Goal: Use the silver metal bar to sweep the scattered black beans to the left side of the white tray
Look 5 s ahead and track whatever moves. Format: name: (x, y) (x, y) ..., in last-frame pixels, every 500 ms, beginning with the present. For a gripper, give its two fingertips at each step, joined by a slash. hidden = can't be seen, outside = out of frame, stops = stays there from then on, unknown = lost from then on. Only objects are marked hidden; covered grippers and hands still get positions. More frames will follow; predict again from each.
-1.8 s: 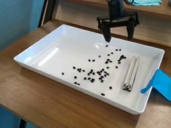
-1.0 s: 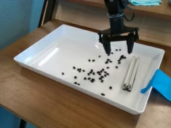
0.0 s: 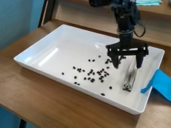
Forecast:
silver metal bar: (131, 73) (130, 73) (125, 70) (107, 62) (81, 58) (55, 55) (46, 51) (63, 46) (92, 50) (106, 63) (112, 71)
black beans: (98, 69) (98, 69) (98, 69) (95, 68) (86, 67) (75, 65) (71, 64) stops
black robot gripper: (117, 68)/(138, 68) (121, 72)/(137, 72) (119, 68)/(131, 69) (103, 61)/(112, 61) (77, 55)/(85, 56) (51, 52)/(59, 52) (41, 48)/(49, 48) (58, 43)/(67, 43) (87, 47)/(97, 47) (101, 60)/(111, 60) (107, 68)/(118, 69)

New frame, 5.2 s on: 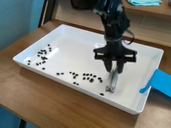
silver metal bar: (114, 75) (112, 79) (95, 73) (71, 67) (50, 61) (40, 54) (61, 47) (91, 49) (111, 56) (127, 62) (127, 61)
black beans: (71, 64) (71, 64) (69, 64) (60, 62) (54, 61) stops
black robot gripper: (109, 72)/(119, 73) (107, 76)/(117, 78) (91, 70)/(100, 72) (68, 64)/(76, 66) (46, 58)/(54, 60) (36, 51)/(44, 53) (57, 43)/(65, 43) (87, 46)/(96, 46) (107, 54)/(117, 55) (123, 60)/(133, 62) (123, 60)/(133, 61)

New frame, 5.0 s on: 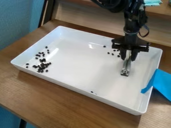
silver metal bar: (127, 61) (119, 58) (104, 54) (89, 49) (74, 43) (66, 39) (77, 42) (79, 43) (59, 40) (52, 40) (52, 38)
black beans: (53, 60) (53, 60) (51, 60) (50, 59) (49, 59) (49, 59) (49, 58) (51, 56) (48, 56) (46, 58) (45, 60)
white tray: (91, 68) (91, 68) (91, 67) (91, 67) (91, 67) (91, 67) (92, 67) (93, 65) (92, 66) (90, 67) (90, 68)
black robot gripper: (123, 60)/(133, 61) (115, 57)/(124, 58) (100, 53)/(109, 53) (85, 47)/(93, 47) (70, 41)/(78, 41) (61, 37)/(69, 36) (73, 40)/(81, 40) (75, 41)/(82, 41) (55, 39)/(62, 39) (46, 39)/(54, 39) (46, 37)/(54, 36)

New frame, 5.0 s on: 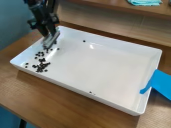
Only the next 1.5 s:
silver metal bar: (52, 38) (63, 51) (79, 53) (97, 64)
black robot gripper: (46, 37)/(54, 36) (58, 49)/(66, 49) (74, 50)/(83, 50) (93, 60)/(102, 62)

